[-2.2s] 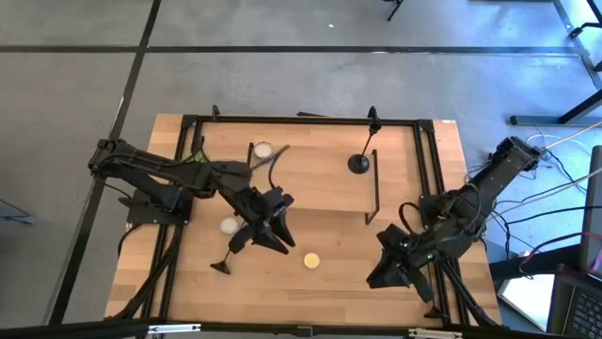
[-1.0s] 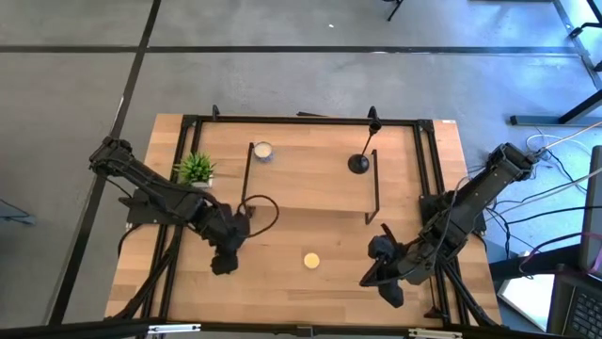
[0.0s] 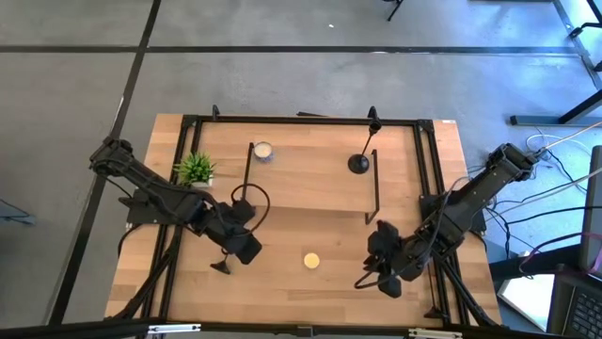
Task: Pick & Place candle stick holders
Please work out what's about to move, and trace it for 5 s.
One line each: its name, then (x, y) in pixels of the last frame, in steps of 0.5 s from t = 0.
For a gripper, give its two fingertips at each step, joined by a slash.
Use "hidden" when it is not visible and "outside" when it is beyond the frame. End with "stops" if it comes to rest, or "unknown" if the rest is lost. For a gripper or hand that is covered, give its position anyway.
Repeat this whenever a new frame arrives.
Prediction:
white candle in glass holder: hidden hidden hidden hidden hidden hidden hidden hidden hidden (231, 232) (243, 225)
robot's left gripper: (251, 235)/(255, 240) (222, 228)/(228, 232) (216, 231)/(223, 232) (218, 226)/(224, 227) (216, 224)/(222, 225) (218, 225)/(221, 225) (218, 225)/(222, 225) (220, 228)/(223, 228) (221, 232)/(221, 232) (221, 228)/(221, 228) (233, 217)/(233, 217)
robot's right gripper: (364, 269)/(364, 264) (354, 263)/(354, 258) (350, 262)/(350, 258) (347, 259)/(348, 254) stops

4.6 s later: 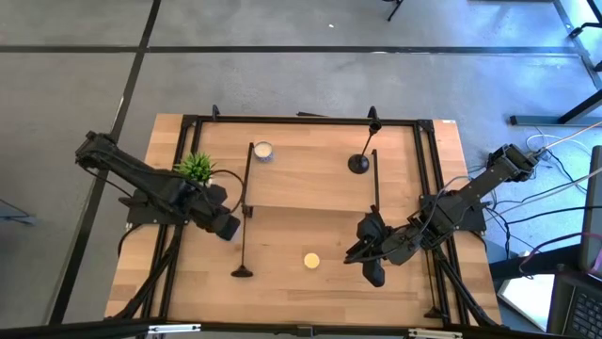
white candle in glass holder: (231, 232) (245, 223) hidden (261, 188) (261, 190) (262, 191) (261, 192) (261, 193) (261, 193) (261, 193) hidden
black candlestick holder: (245, 242) (229, 242) (214, 238) (206, 235) stops
robot's left gripper: (221, 227)/(221, 227) (239, 213)/(239, 213) (257, 182)/(257, 182) (260, 176)/(260, 176) (266, 182)/(266, 182) (262, 181)/(262, 181) (259, 183)/(259, 183) (261, 183)/(261, 183) (257, 180)/(257, 183) (260, 174)/(261, 179) (269, 208)/(269, 210)

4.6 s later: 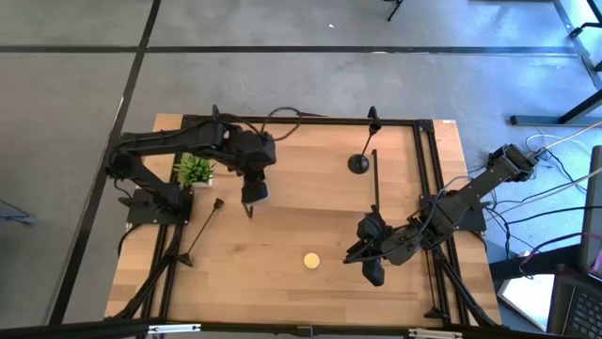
robot's left gripper: (263, 173)/(264, 178) (270, 214)/(270, 215) (277, 221)/(277, 221) (280, 204)/(280, 204) (278, 196)/(278, 196) (271, 197)/(271, 197) (286, 189)/(286, 189) (275, 211)/(275, 211) (256, 241)/(256, 241) (230, 247)/(230, 247) (234, 263)/(234, 263)
robot's right gripper: (347, 257)/(348, 253) (347, 258)/(348, 253) (347, 258)/(348, 253) (344, 255)/(345, 251) (343, 253)/(344, 249) (343, 253)/(344, 249) (342, 251)/(344, 248) (342, 251)/(344, 248) (341, 254)/(342, 250) (346, 265)/(347, 261) (407, 284)/(414, 282)

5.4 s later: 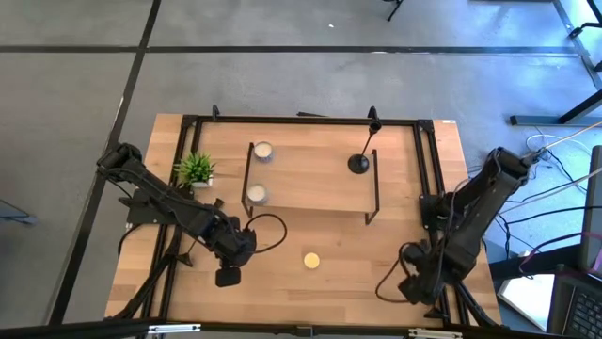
black candlestick holder: (430, 280) (430, 280) (430, 280) (423, 283) (414, 287) (401, 293) (370, 276) (359, 254) (362, 231) (366, 208) (339, 242)
robot's left gripper: (238, 262)/(238, 262) (239, 262)/(239, 262) (239, 261)/(239, 261) (240, 261)/(240, 261) (240, 260)/(240, 260) (241, 259)/(241, 259) (242, 258)/(242, 258) (253, 259)/(253, 259) (273, 250)/(273, 250) (283, 238)/(283, 238) (292, 229)/(292, 229)
robot's right gripper: (419, 288)/(430, 279) (426, 293)/(433, 281) (427, 294)/(435, 283) (425, 297)/(433, 286) (425, 296)/(429, 291) (408, 301)/(408, 300) (377, 301)/(377, 300) (354, 223)/(354, 223) (362, 194)/(363, 194) (369, 201)/(369, 201) (335, 243)/(335, 242)

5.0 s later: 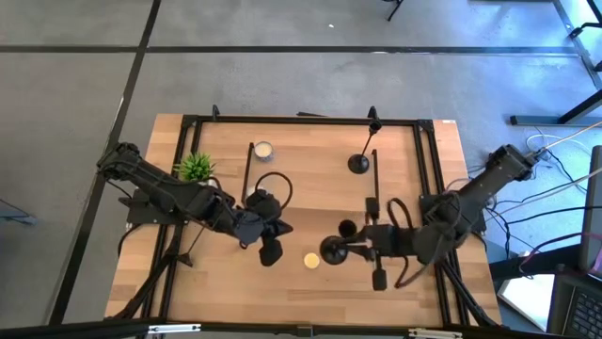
black candlestick holder: (339, 242) (339, 226) (372, 191) (365, 184) (365, 183) (368, 183) (368, 183) (365, 186) stops
robot's left gripper: (292, 229)/(292, 229) (298, 222)/(298, 222) (301, 214)/(301, 215) stops
robot's right gripper: (335, 243)/(335, 242) (334, 234)/(334, 234) (366, 198)/(366, 197) (359, 186)/(360, 186) (360, 191)/(361, 191) (364, 189)/(365, 188) (364, 189)/(365, 189) (362, 191)/(362, 191) stops

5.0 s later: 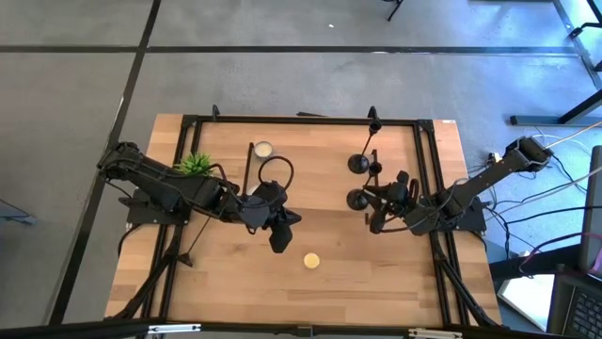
robot's left gripper: (301, 218)/(301, 218) (301, 218)/(301, 218) (301, 218)/(301, 218) (304, 210)/(304, 210) (308, 204)/(308, 204) (316, 207)/(316, 207) (332, 186)/(332, 186) (295, 220)/(295, 220) (273, 247)/(273, 248) (274, 252)/(274, 253) (289, 262)/(289, 264)
robot's right gripper: (360, 192)/(363, 187) (362, 192)/(365, 187) (371, 200)/(373, 194) (388, 234)/(388, 228) (395, 257)/(397, 253) (410, 258)/(411, 256) (411, 248)/(411, 248) (408, 252)/(408, 252) (404, 250)/(404, 250) (398, 259)/(398, 259) (398, 267)/(398, 266)

